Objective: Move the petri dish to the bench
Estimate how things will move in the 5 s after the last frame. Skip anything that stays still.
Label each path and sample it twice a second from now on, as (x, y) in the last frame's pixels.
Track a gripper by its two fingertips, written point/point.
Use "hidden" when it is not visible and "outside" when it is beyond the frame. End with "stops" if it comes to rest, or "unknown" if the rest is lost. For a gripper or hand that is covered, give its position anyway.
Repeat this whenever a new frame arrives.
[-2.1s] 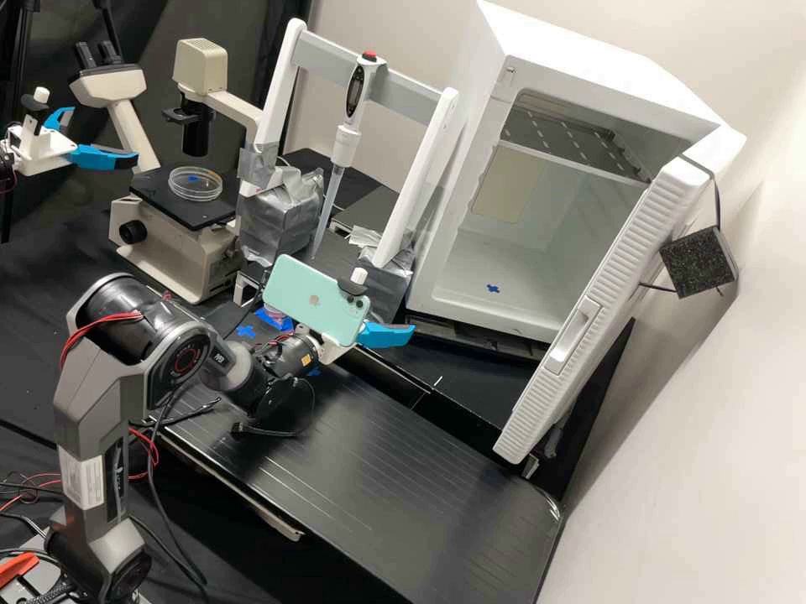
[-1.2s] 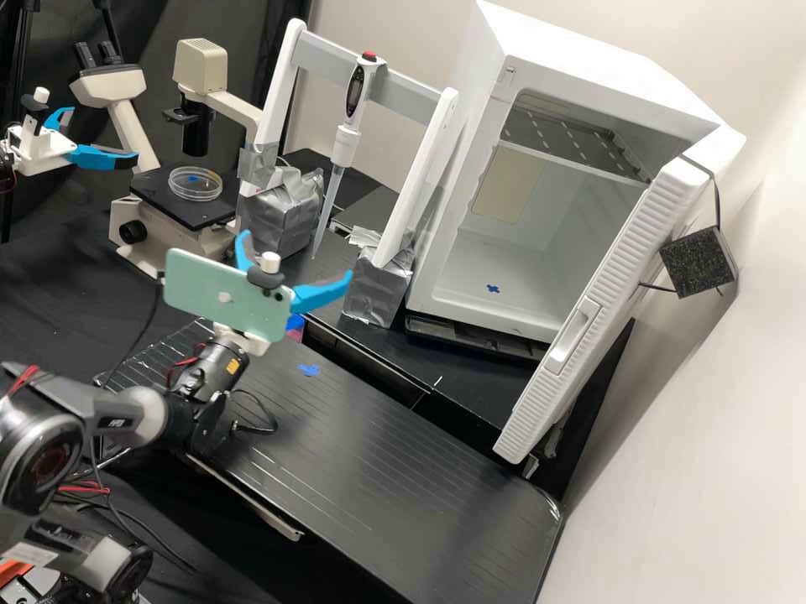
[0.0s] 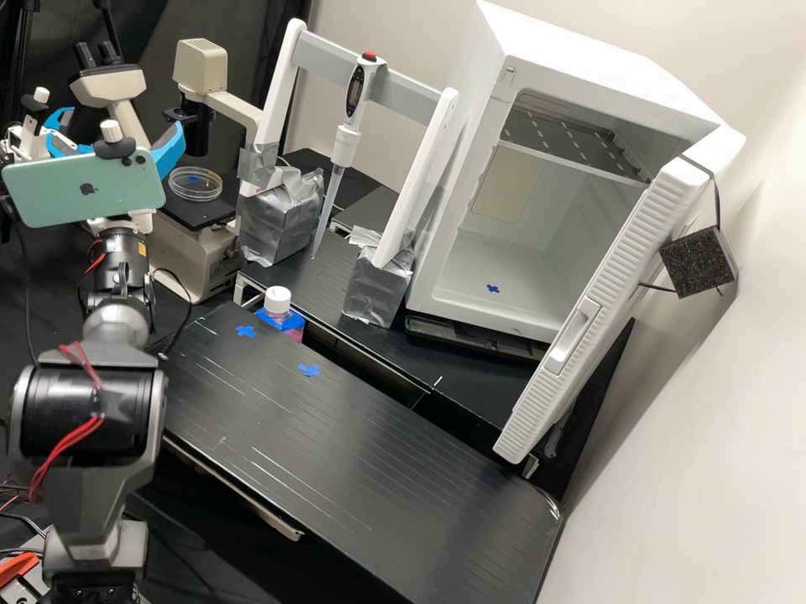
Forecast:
robot's right gripper: (182, 131)/(71, 138) (196, 147)/(100, 148) (222, 162)/(135, 152) (232, 173)/(149, 163) (233, 181)/(152, 169) (235, 185)/(155, 171) (227, 187)/(167, 175) (232, 194)/(173, 181) (233, 195)/(174, 182) (226, 198)/(162, 186) (223, 201)/(157, 190)

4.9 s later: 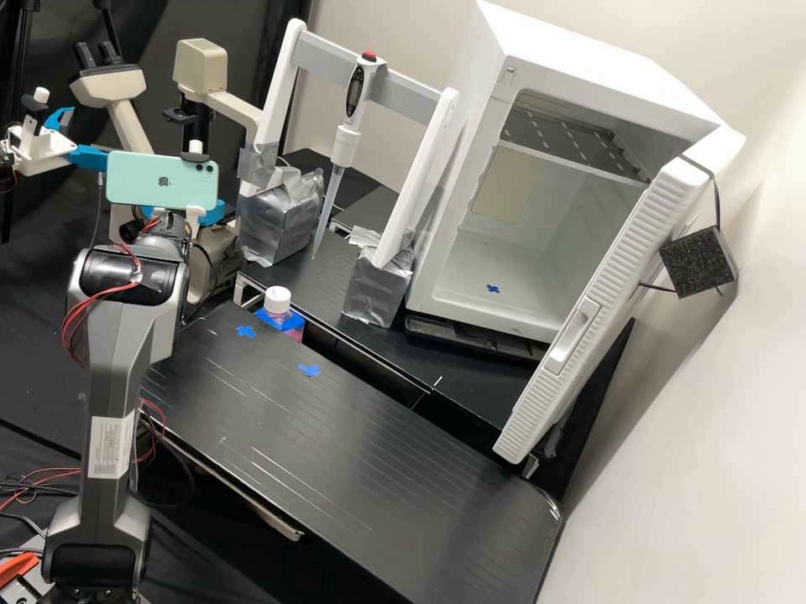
clear petri dish: hidden hidden (214, 235) (265, 303) (292, 335) (303, 354) (315, 366) stops
robot's right gripper: (222, 202)/(156, 191) (227, 194)/(155, 181) (240, 231)/(164, 219) (305, 313)/(238, 287) (333, 350)/(272, 315) (343, 371)/(284, 337) (355, 379)/(298, 342) (350, 377)/(293, 340) (351, 378)/(294, 340) (357, 387)/(284, 337) (359, 373)/(284, 324)

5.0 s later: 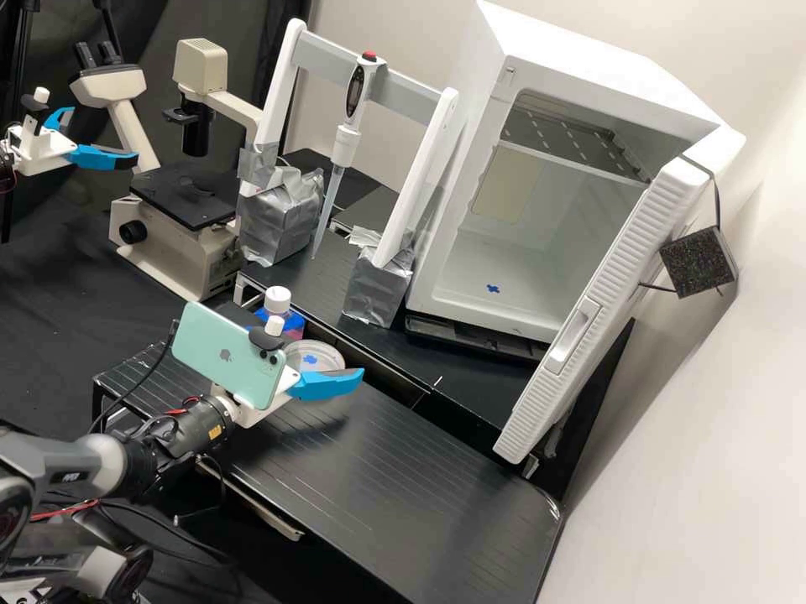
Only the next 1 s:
robot's right gripper: (359, 373)/(284, 324) (357, 340)/(281, 288) (379, 312)/(310, 255)

